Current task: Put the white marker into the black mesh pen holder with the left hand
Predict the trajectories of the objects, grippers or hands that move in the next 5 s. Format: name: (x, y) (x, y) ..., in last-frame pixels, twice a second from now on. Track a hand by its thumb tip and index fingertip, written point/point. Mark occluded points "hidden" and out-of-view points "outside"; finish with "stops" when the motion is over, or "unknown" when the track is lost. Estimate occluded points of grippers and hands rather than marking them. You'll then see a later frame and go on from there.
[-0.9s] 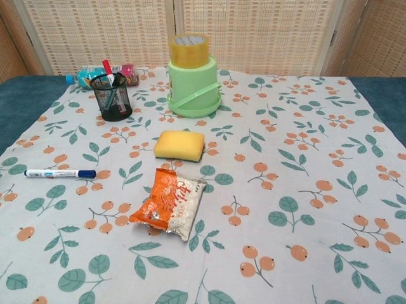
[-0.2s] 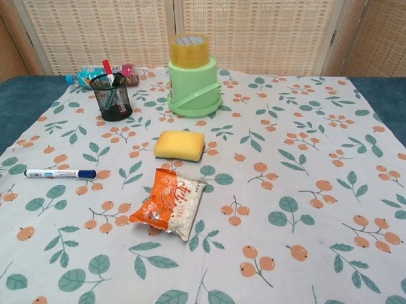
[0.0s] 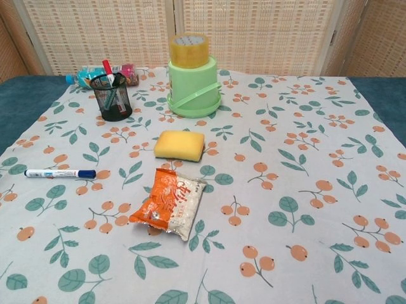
white marker with blue cap: (60, 174) (60, 174) (60, 174) (60, 174) (60, 177) (52, 150) (36, 60) (87, 27) (102, 49) (103, 71) (101, 83)
left robot hand: outside (0, 131)/(23, 104) (44, 163)/(69, 140) (47, 180)/(66, 164) (49, 182)/(65, 170) (39, 151)/(54, 141) (18, 56)/(35, 47) (72, 17)/(88, 15) (91, 40)/(105, 39) (91, 46)/(109, 42) (95, 8)/(111, 0)

